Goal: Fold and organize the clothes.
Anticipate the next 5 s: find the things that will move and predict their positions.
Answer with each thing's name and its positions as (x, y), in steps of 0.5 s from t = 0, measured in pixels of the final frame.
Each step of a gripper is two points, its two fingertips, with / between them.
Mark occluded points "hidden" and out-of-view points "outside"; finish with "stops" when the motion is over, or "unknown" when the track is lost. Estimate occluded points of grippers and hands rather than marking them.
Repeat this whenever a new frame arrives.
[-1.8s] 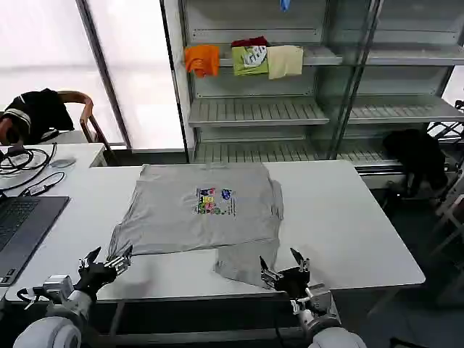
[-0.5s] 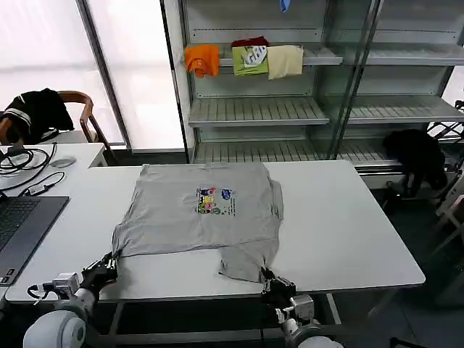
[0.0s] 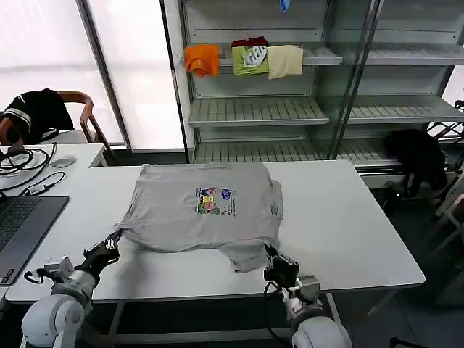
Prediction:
gray printed shirt: (204, 210) (204, 203) (204, 196) (204, 192) (205, 192) (205, 192) (205, 192) (205, 194) (204, 207) (202, 229) (200, 239)
robot's left gripper: (121, 229)/(121, 229) (127, 200)/(127, 200) (126, 192)/(126, 192) (119, 195)/(140, 190) (116, 200)/(138, 196) (122, 210)/(135, 209) (130, 212)/(130, 212) (130, 213)/(130, 213) (121, 224)/(121, 224) (111, 265)/(111, 265) (90, 278)/(118, 272)
robot's right gripper: (265, 231)/(265, 231) (262, 189)/(262, 189) (259, 175)/(259, 175) (254, 164)/(276, 162) (252, 174)/(274, 171) (266, 197)/(280, 195) (273, 208)/(273, 208) (272, 211)/(272, 211) (276, 224)/(276, 224) (282, 253)/(282, 253) (273, 258)/(300, 255)

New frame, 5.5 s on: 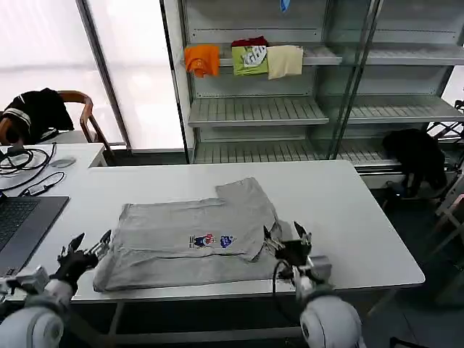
gray printed shirt: (199, 241) (199, 241) (199, 241) (199, 241) (199, 241) (198, 241) (197, 241) (197, 249) (197, 256) stops
robot's left gripper: (83, 235)/(111, 230) (110, 195)/(133, 193) (115, 197)/(136, 196) (123, 200)/(126, 200) (128, 205)/(128, 205) (126, 201)/(126, 201) (121, 194)/(121, 194) (115, 209)/(115, 209) (113, 232)/(116, 232) (98, 247)/(121, 245) (110, 255)/(111, 255)
robot's right gripper: (262, 212)/(288, 208) (247, 173)/(268, 170) (248, 177)/(268, 173) (253, 179)/(255, 179) (252, 182)/(252, 182) (253, 177)/(253, 177) (250, 174)/(250, 174) (265, 202)/(265, 202) (260, 231)/(284, 228) (279, 233)/(304, 229) (296, 198)/(323, 198)

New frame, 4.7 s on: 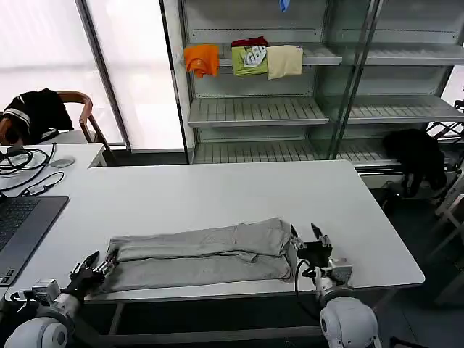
gray printed shirt: (198, 257) (198, 257) (196, 257) (125, 248) (116, 247) (125, 248) (135, 250) (144, 252) stops
robot's left gripper: (99, 252)/(117, 250) (114, 257)/(114, 257) (115, 253)/(115, 253) (49, 227)/(49, 227) (36, 200)/(37, 200) (121, 212)/(122, 212) (153, 226)/(172, 231) (166, 224)/(191, 228) (106, 223)/(133, 223) (89, 242)/(111, 239) (106, 247)/(107, 247)
robot's right gripper: (290, 219)/(316, 217) (297, 189)/(325, 189) (301, 179)/(328, 180) (298, 177)/(325, 177) (293, 185)/(319, 185) (293, 194)/(318, 194) (293, 198)/(319, 197) (287, 198)/(313, 197) stops

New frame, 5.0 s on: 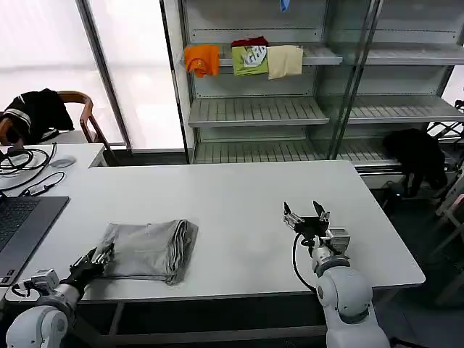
gray printed shirt: (144, 252) (138, 251) (73, 230) (54, 218) (118, 228) (175, 227) (187, 224) (188, 224) (191, 225) (207, 228) (213, 231)
robot's left gripper: (106, 247)/(107, 247) (104, 243)/(104, 243) (34, 206)/(34, 206) (44, 189)/(45, 190) (154, 226)/(154, 226) (201, 204)/(224, 211) (220, 199)/(244, 205) (172, 199)/(197, 201) (143, 210)/(168, 209) (135, 216)/(160, 214) (132, 218)/(158, 215)
robot's right gripper: (286, 198)/(311, 197) (285, 196)/(311, 195) (283, 199)/(309, 198) (285, 206)/(309, 205) (296, 211)/(321, 210) (290, 204)/(316, 204) (259, 206)/(282, 206) (231, 221)/(231, 221) (228, 225)/(228, 225) (244, 228)/(244, 228) (247, 228)/(270, 228)

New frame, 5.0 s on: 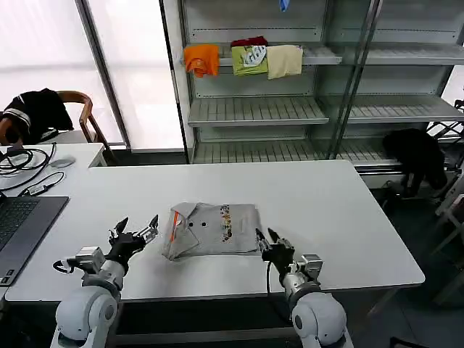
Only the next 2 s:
robot's left gripper: (132, 218)/(158, 215) (107, 217)/(134, 214) (98, 222)/(124, 218) stops
robot's right gripper: (247, 228)/(270, 228) (292, 215)/(318, 210) (310, 212)/(336, 206) (315, 208)/(342, 202) (311, 208)/(337, 202)

